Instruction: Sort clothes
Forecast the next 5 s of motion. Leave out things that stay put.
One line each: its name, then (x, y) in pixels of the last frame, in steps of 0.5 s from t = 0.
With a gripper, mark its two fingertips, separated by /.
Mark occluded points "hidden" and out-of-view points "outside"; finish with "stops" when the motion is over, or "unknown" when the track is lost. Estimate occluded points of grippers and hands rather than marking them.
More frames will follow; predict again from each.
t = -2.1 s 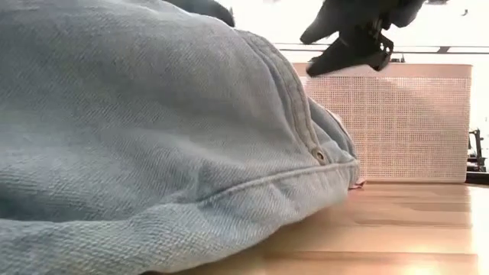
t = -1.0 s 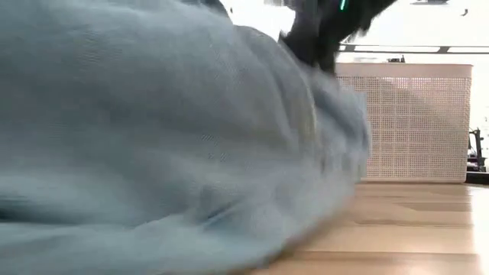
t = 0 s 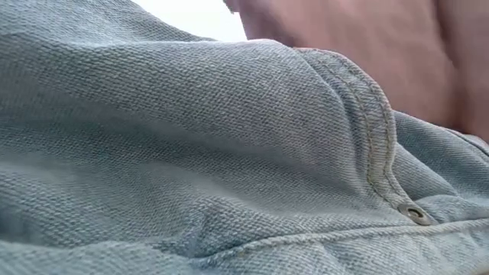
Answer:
light blue jeans: (214, 157) (218, 159) (218, 159) (218, 159) (218, 159) (221, 155) (224, 151) stops
pink garment: (374, 88) (429, 130) (432, 131) (432, 131) (423, 138) (374, 107) (317, 66) (248, 34) hidden hidden hidden
right gripper: outside (431, 91)/(443, 103) (437, 72)/(445, 73) outside outside outside outside outside (433, 17)/(439, 21) (437, 16)/(443, 20) (438, 15)/(444, 20)

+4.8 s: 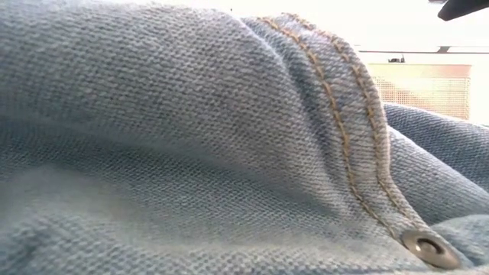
right gripper: (439, 15)/(445, 20) (438, 15)/(444, 19) (437, 11)/(443, 16) (435, 7)/(442, 12) (433, 4)/(440, 9) (431, 2)/(439, 7) (427, 2)/(435, 5) stops

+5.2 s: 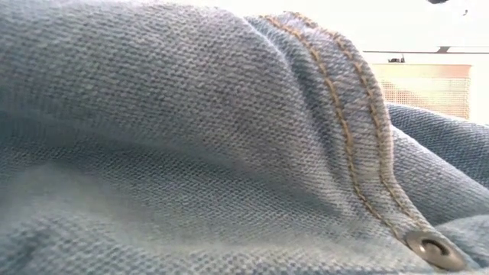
light blue jeans: (225, 149) (225, 149) (225, 149) (225, 149) (225, 149) (225, 149) (224, 161) (222, 173) (241, 148) (286, 111) (271, 99)
left gripper: outside outside outside outside outside outside outside (76, 157)/(87, 156) (122, 168)/(131, 167) outside outside
right gripper: (428, 0)/(434, 3) (425, 0)/(431, 3) (423, 0)/(428, 2) (408, 2)/(413, 5) (343, 14)/(353, 23) (288, 30)/(301, 44) (332, 20)/(340, 33) (334, 12)/(341, 21) (321, 8)/(327, 11) outside outside

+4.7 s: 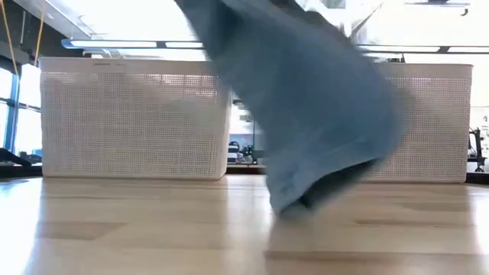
light blue jeans: (304, 95) (249, 101) (195, 106) (169, 105) (177, 105) (178, 105) (180, 106) (182, 107) (183, 108) (174, 113) (177, 111)
left gripper: outside outside (142, 93)/(148, 93) (140, 77)/(152, 76) (134, 44)/(148, 42) (121, 47)/(129, 41) (120, 62)/(127, 55) (138, 57)/(142, 55) (148, 51)/(154, 49) (144, 101)/(151, 99) (159, 55)/(170, 53)

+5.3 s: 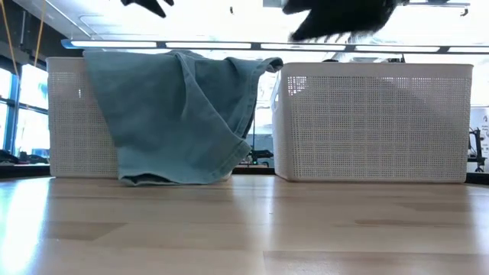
light blue jeans: (177, 111) (177, 111) (177, 111) (173, 112) (159, 110) (145, 113) (155, 70) (157, 67) (162, 74) (166, 90) (164, 95)
left gripper: (164, 18)/(173, 5) (159, 6)/(163, 4) (158, 4)/(162, 2) (158, 5)/(162, 3) (158, 5)/(162, 3) (158, 5)/(162, 3) outside outside outside (161, 28)/(168, 24) (159, 90)/(168, 87)
right gripper: (283, 11)/(291, 39) (222, 101)/(222, 141) (215, 103)/(220, 155) (216, 130)/(228, 170) (199, 102)/(209, 138) (198, 70)/(198, 105) (189, 17)/(192, 29) (194, 26)/(197, 32) (191, 29)/(196, 45) (214, 15)/(248, 26) outside

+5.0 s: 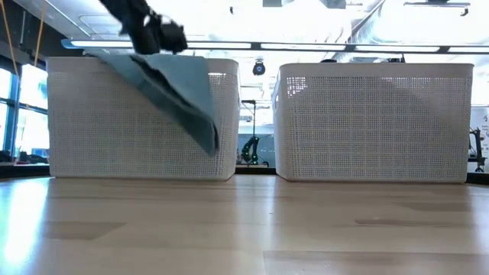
light blue jeans: (164, 95) (160, 95) (151, 102) (105, 86) (101, 103) (101, 103) (101, 103) (113, 74) (126, 57) hidden hidden
white perforated basket: (143, 118) (143, 119) (143, 119) (128, 118) stops
left gripper: (159, 90)/(168, 87) (160, 86)/(170, 82) (147, 15)/(151, 11) (93, 32)/(107, 27) (89, 23)/(93, 19) (48, 47)/(57, 45) (55, 63)/(63, 52) (82, 43)/(90, 39) outside (162, 98)/(170, 93) (160, 82)/(177, 79)
right gripper: outside (249, 27)/(254, 29) (186, 132)/(189, 136) (128, 9)/(125, 69) (163, 2)/(160, 29) (224, 2)/(228, 5) outside outside outside outside outside

